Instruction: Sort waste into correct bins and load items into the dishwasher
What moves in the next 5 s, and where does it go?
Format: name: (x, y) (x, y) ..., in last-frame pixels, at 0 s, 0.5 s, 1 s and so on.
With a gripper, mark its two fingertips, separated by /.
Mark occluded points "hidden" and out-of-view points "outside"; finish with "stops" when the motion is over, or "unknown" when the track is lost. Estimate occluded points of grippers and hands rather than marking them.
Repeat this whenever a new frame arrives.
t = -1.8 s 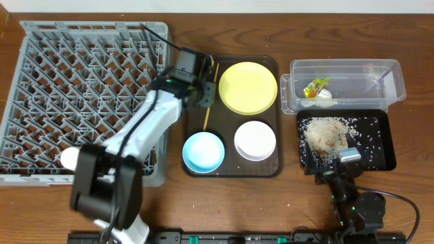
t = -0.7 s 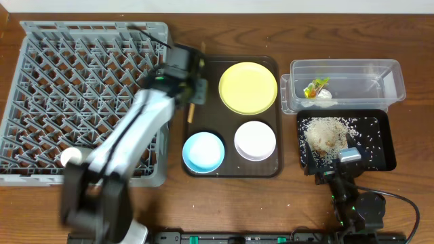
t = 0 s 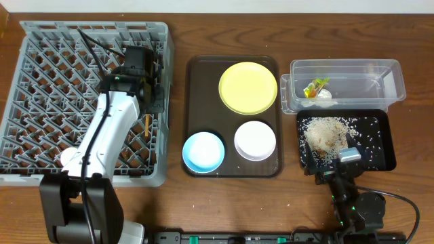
wooden chopstick: (149, 100) (153, 113) stops
pale pink bowl: (255, 140) (255, 140) (255, 140) (257, 141) (243, 122) (128, 90) (113, 81) (116, 79) (118, 72) (120, 67) (119, 75)
robot's left gripper: (146, 102)/(148, 102) (155, 100)/(171, 100) (221, 117)/(235, 123) (239, 138)/(249, 140) (231, 126)/(232, 127) (120, 70)/(122, 70) (105, 67)/(113, 65) (79, 78)/(89, 67) (104, 82)/(105, 80) (104, 77)/(105, 76) (102, 93)/(103, 91)

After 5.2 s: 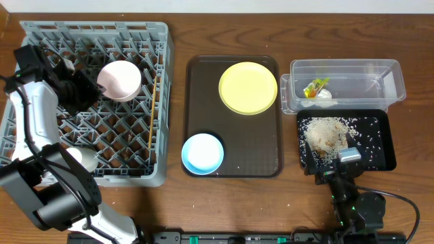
pale pink bowl: (119, 81) (120, 81) (119, 81) hidden hidden hidden (126, 57) (139, 60) (137, 62) stops
robot's left gripper: (99, 97)/(105, 89) (105, 94)/(111, 88) (108, 96)/(109, 95) (107, 80)/(108, 80) (96, 56)/(97, 56) (109, 56)/(110, 57) (111, 55)/(112, 55) (127, 55)/(128, 55) (114, 55)/(114, 55) (120, 54)/(121, 54) (133, 56)/(143, 62)

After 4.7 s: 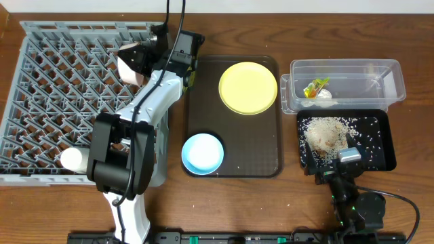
light blue bowl: (203, 154) (203, 154) (206, 153) (213, 150) (220, 148) (206, 136) (161, 110) (130, 107) (123, 108) (132, 113) (139, 125)
robot's left gripper: (118, 54)/(125, 57) (148, 68)/(161, 75) (171, 107)/(184, 107) (174, 147)/(187, 145) (197, 153)/(207, 152) (209, 151)/(210, 151) (131, 112)/(132, 112) (99, 101)/(100, 101) (107, 103)/(108, 103) (114, 119)/(128, 121) (117, 109)/(140, 103)

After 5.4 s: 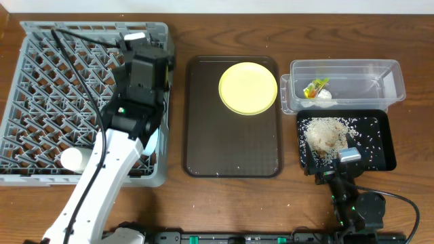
yellow plate: (248, 88) (248, 88) (248, 88) (248, 88) (248, 88) (248, 88) (248, 88) (248, 88) (249, 91) (254, 99) (199, 69)
robot's left gripper: (125, 65)/(147, 60) (120, 61)/(136, 59) (134, 79)/(148, 78) (147, 72)/(159, 72) (175, 64)/(183, 65) (150, 63)/(158, 63) (164, 69)/(176, 71) (208, 95)/(222, 93) (222, 103)/(230, 100) (228, 101)/(229, 101) (194, 66)/(195, 66)

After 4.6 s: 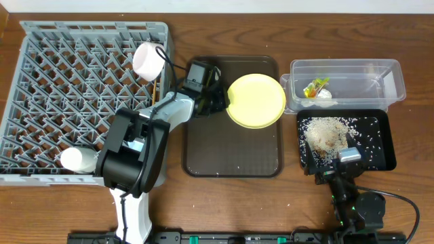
yellow plate: (256, 101) (178, 58) (112, 47) (74, 61) (70, 70) (81, 72) (90, 72) stops
robot's left gripper: (227, 101)/(228, 101) (164, 56)/(165, 56) (63, 65)/(64, 64) (36, 72)/(38, 71) (35, 78)/(36, 77) (50, 75)/(57, 73) (60, 87)/(92, 77) (145, 102)/(177, 105) (140, 76)/(177, 82) (130, 115)/(168, 123) (133, 134)/(169, 140)

